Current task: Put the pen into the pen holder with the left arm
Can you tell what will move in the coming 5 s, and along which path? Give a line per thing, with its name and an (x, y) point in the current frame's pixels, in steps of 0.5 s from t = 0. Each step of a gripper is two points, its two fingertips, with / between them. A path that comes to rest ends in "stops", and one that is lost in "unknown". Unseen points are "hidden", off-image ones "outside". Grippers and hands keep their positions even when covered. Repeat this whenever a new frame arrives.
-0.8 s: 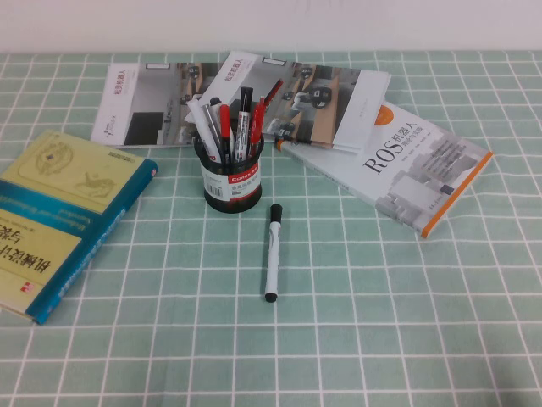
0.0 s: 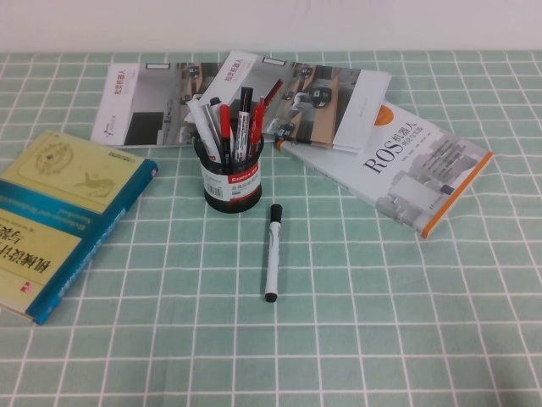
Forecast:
white marker pen with black cap: (274, 253) (274, 253) (274, 253) (274, 253) (274, 253) (274, 253) (274, 253) (276, 251) (291, 240) (306, 230) (312, 143)
robot's left gripper: outside outside outside outside outside (191, 219)/(191, 219) (289, 233)/(293, 234) (272, 247)/(295, 252) (274, 251)/(288, 254) (316, 230)/(325, 233) (321, 126)/(331, 130)

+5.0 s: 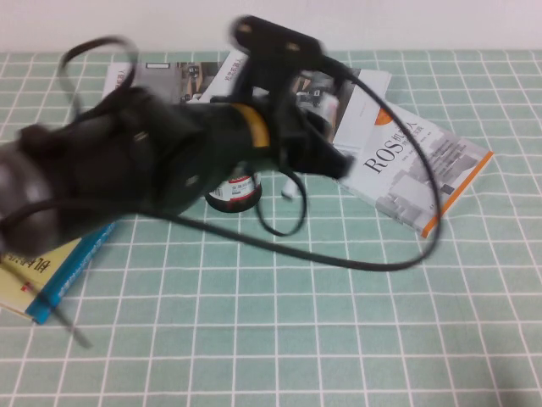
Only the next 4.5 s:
white marker pen with black cap: (312, 143) (262, 113) (231, 101) (227, 120) (225, 133) stops
robot's left gripper: (321, 126)/(331, 130) (236, 53)/(245, 55) (241, 105)/(249, 106) (230, 109)/(249, 113) (216, 93)/(239, 99) (124, 149)/(124, 149) (85, 273)/(86, 273) (34, 296)/(35, 296) outside outside

